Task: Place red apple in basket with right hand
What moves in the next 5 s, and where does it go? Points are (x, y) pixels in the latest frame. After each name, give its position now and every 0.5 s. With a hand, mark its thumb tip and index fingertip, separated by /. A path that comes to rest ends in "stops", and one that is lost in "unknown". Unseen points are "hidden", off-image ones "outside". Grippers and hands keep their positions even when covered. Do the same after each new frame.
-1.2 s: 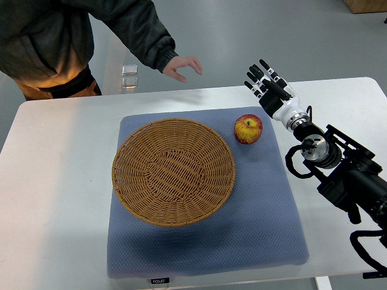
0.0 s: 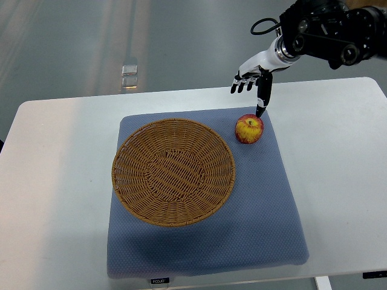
red and yellow apple: (249, 129) (249, 129) (249, 129) (249, 129) (251, 103) (199, 105) (163, 128) (174, 158) (176, 165) (172, 169) (169, 171)
black and white robot hand: (258, 116)/(232, 92) (252, 131)/(228, 108) (253, 140)/(232, 117) (253, 142)/(235, 121) (256, 117)/(238, 96) (208, 120)/(182, 101) (172, 143)/(144, 124) (183, 172)/(157, 154) (185, 178)/(159, 161) (173, 173)/(142, 149) (163, 106)/(146, 73)

